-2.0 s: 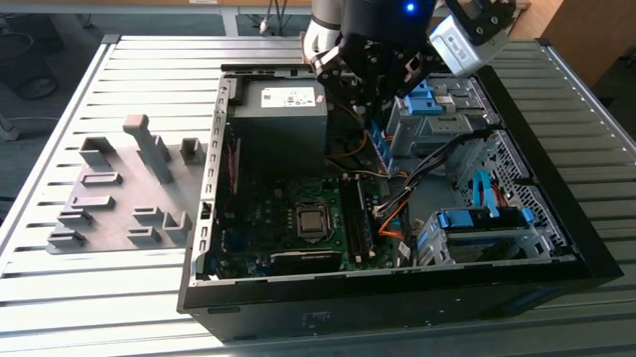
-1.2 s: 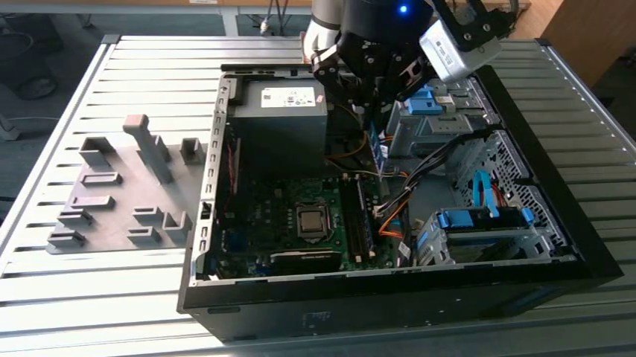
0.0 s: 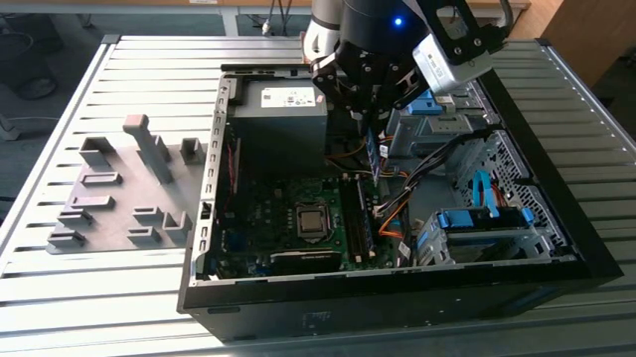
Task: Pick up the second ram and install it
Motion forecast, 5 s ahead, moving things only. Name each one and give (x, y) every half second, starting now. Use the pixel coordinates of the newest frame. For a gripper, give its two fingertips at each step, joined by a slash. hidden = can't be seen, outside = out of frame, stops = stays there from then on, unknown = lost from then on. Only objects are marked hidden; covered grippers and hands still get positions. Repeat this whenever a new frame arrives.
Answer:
blue RAM stick: (373, 155) (373, 155) (373, 155) (371, 155) (370, 156) (370, 158) (368, 161) (368, 164) (368, 166) (367, 168) (365, 171)
gripper: (366, 134)/(363, 134) (366, 134)/(363, 134) (366, 134)/(363, 134) (366, 134)/(363, 134) (363, 135)/(359, 135) (363, 136)/(359, 137) (361, 140)/(357, 140) (360, 141)/(357, 142) (360, 143)/(357, 143) (359, 146)/(356, 146) (358, 149)/(355, 149)

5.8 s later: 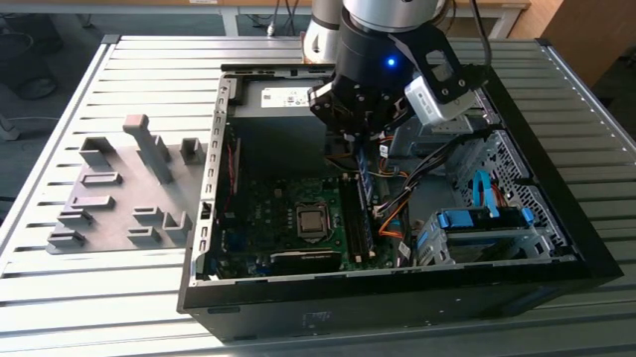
blue RAM stick: (364, 175) (363, 176) (362, 178) (362, 180) (362, 182) (362, 185) (361, 189) (360, 194) (360, 196) stops
gripper: (358, 153)/(355, 153) (357, 155)/(354, 155) (355, 156)/(352, 156) (355, 158)/(352, 159) (355, 160)/(352, 161) (355, 163)/(352, 163) (354, 171)/(351, 171) (354, 173)/(351, 173) (355, 175)/(352, 175) (356, 176)/(353, 176) (355, 180)/(352, 180)

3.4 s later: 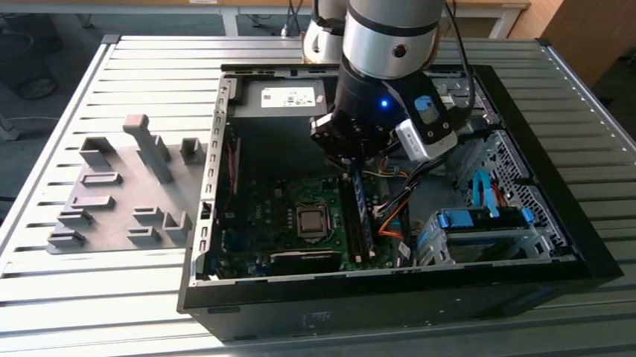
blue RAM stick: (360, 193) (360, 196) (360, 198) (360, 200) (360, 202) (359, 205) (358, 208) (357, 210) stops
gripper: (354, 173)/(351, 173) (354, 175)/(351, 175) (356, 176)/(353, 176) (355, 179)/(352, 179) (354, 183)/(352, 183) (354, 186)/(351, 186) (353, 189)/(350, 189) (352, 193)/(349, 193) (351, 196)/(348, 196) stops

